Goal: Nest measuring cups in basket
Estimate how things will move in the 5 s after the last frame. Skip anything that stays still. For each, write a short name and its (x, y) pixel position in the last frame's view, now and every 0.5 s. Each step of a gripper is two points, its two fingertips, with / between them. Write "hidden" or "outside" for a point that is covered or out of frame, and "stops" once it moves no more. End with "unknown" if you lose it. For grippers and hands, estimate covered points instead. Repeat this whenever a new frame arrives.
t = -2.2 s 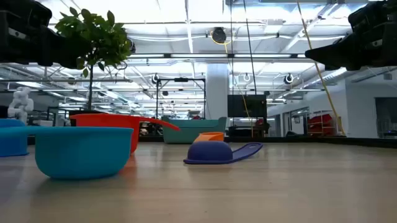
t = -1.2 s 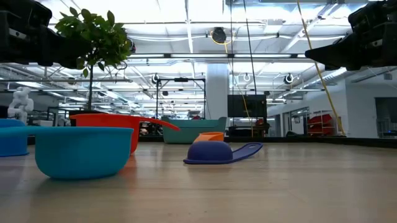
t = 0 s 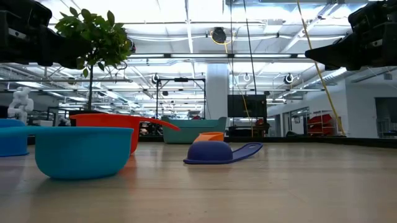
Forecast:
robot's left gripper: (92, 47)/(91, 47) (92, 47)/(92, 47) (92, 47)/(92, 47) (92, 47)/(91, 47) (92, 46)/(91, 46) (90, 32)/(90, 32) (102, 16)/(102, 16) (91, 48)/(79, 48) (93, 91)/(69, 97) (96, 111)/(71, 117) (95, 121)/(73, 127)
robot's right gripper: (308, 61)/(308, 61) (308, 61)/(308, 61) (308, 61)/(308, 61) (308, 61)/(308, 61) (308, 61)/(308, 61) (307, 55)/(307, 55) (307, 42)/(307, 42) (307, 50)/(307, 50) stops

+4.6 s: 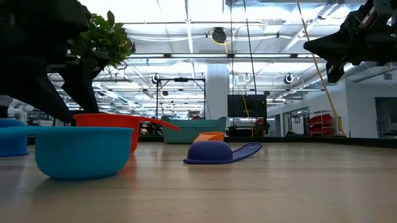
red measuring cup: (112, 133) (110, 131) (135, 92) (154, 64) (167, 46) (157, 57) (144, 70) (137, 74) (135, 73) (134, 73) (135, 70)
robot's left gripper: (96, 113)/(70, 119) (90, 126)/(72, 131) (104, 100)/(100, 101) (147, 44)/(146, 44) (156, 30)/(155, 29) (148, 42)/(147, 41) (133, 51)/(131, 50) (124, 53)/(122, 52) (124, 53)/(122, 52) (124, 52)/(122, 51) (126, 48)/(124, 47)
robot's right gripper: (305, 53)/(305, 53) (305, 53)/(305, 53) (305, 59)/(305, 60) (288, 45)/(285, 51) (233, 44)/(234, 43) (192, 52)/(194, 46) (170, 72)/(171, 64) (166, 72)/(166, 69) (161, 69)/(161, 67) (162, 71)/(162, 70) (163, 74)/(163, 70)

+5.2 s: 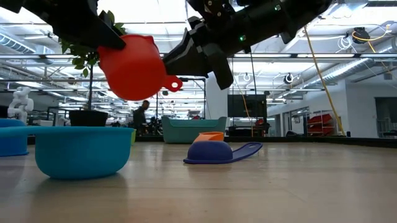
red measuring cup: (135, 68) (139, 67) (178, 49) hidden hidden hidden hidden hidden hidden hidden hidden
robot's left gripper: (126, 48)/(124, 46) (135, 46)/(132, 43) (134, 14)/outside (144, 12)/(147, 2) outside outside outside outside outside outside outside
robot's right gripper: (163, 73)/(162, 69) (163, 72)/(163, 72) (196, 63)/(196, 63) (241, 10)/(241, 10) outside outside outside outside outside outside outside

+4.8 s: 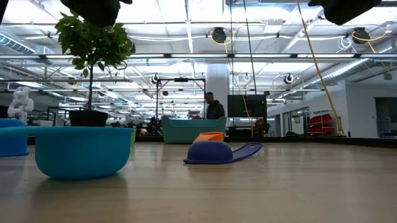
red measuring cup: hidden hidden (208, 20) (208, 30) (207, 34) (207, 36) (208, 38) (207, 33) (206, 29) (206, 25) (205, 19)
robot's left gripper: outside outside (170, 28)/(170, 28) (169, 37)/(169, 37) (169, 37)/(169, 37) (170, 35)/(171, 35) (169, 31)/(172, 30) (165, 28)/(168, 28) (159, 12)/(161, 11) (162, 30)/(166, 29) (169, 19)/(171, 18)
robot's right gripper: outside outside/(241, 1) (249, 31)/(252, 30) (238, 27)/(239, 28) (234, 30)/(235, 30) (235, 32)/(235, 32) (236, 33)/(236, 33) (235, 22)/(235, 22) (235, 23)/(235, 23) (234, 19)/(234, 19) (234, 15)/(234, 15)

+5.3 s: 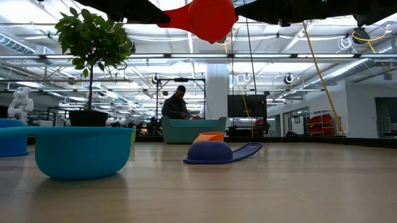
red measuring cup: (205, 18) (203, 26) (200, 58) (194, 96) (202, 115) (199, 123) (198, 125) (197, 126) (196, 128) (200, 131) (200, 132)
robot's left gripper: (169, 20)/(170, 20) (169, 25)/(169, 25) (174, 47)/(174, 47) (177, 82)/(177, 82) (189, 100)/(188, 100) (187, 108)/(187, 109) (187, 106)/(184, 115) (183, 103)/(179, 114) (178, 110)/(173, 119) (179, 105)/(176, 109) (171, 92)/(170, 93)
robot's right gripper: (234, 14)/(234, 14) (236, 27)/(236, 27) (253, 36)/(256, 34) (256, 44)/(259, 40) (254, 47)/(258, 44) (254, 48)/(257, 45) (254, 48)/(257, 45) (254, 48)/(257, 45) (254, 48)/(257, 45) (254, 48)/(257, 45) (250, 47)/(253, 44)

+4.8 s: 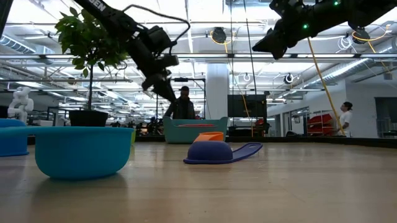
blue measuring cup: (6, 138) (6, 138) (6, 138) (6, 138) (6, 138) (6, 138) (8, 138) (19, 137) (30, 139) (34, 140) (34, 140)
robot's left gripper: (176, 100)/(175, 102) (160, 88)/(157, 88) (137, 96)/(132, 97) (123, 90)/(119, 91) (82, 80)/(72, 79) (28, 92)/(17, 92) outside outside outside outside outside
robot's right gripper: (252, 47)/(255, 44) (250, 47)/(253, 44) (250, 46)/(253, 44) (247, 52)/(249, 51) (250, 51)/(251, 51) (252, 46)/(252, 47) (253, 48)/(253, 49) (253, 49)/(253, 49) (253, 49)/(253, 49) (255, 53)/(255, 54) (259, 22)/(257, 28)

